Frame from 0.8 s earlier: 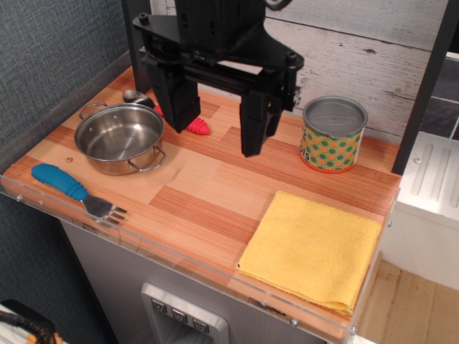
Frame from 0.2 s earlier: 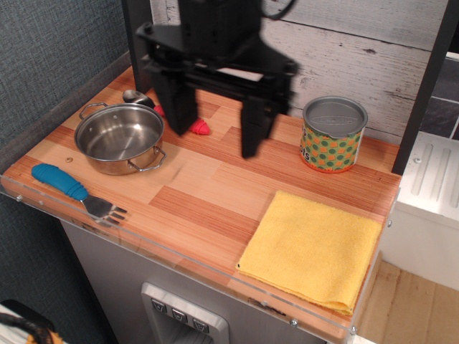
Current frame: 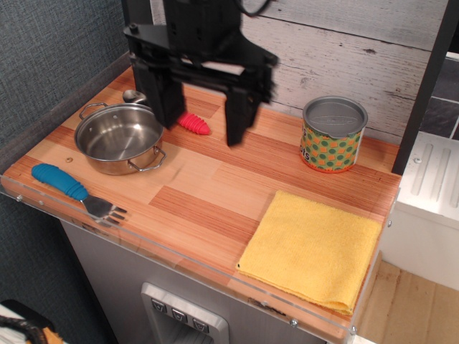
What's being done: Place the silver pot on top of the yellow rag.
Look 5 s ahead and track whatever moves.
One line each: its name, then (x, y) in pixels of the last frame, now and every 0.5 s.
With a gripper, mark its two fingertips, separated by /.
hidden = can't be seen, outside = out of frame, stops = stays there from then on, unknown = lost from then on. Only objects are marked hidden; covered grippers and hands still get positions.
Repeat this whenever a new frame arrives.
silver pot: (120, 138) (120, 138) (120, 138) (120, 138) (120, 138) (120, 138) (109, 119) (101, 100) (153, 122) (205, 143) (266, 178)
black robot gripper: (171, 127)/(235, 145) (138, 114)/(195, 128) (131, 108)/(181, 119) (130, 123)/(175, 133) (135, 140)/(178, 150) (144, 151)/(169, 158) (142, 134)/(154, 138) (140, 117)/(150, 120) (193, 142)/(203, 145) (246, 166)/(256, 170) (307, 208)/(318, 214)

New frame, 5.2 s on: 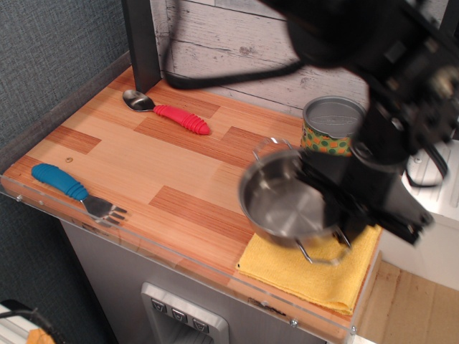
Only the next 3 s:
silver pot: (296, 200) (305, 220) (308, 227) stops
black robot gripper: (336, 235)/(348, 242) (341, 256)/(353, 264) (330, 244)/(351, 257) (301, 206)/(341, 227) (273, 167)/(332, 196) (208, 164)/(265, 191) (143, 161)/(199, 186)

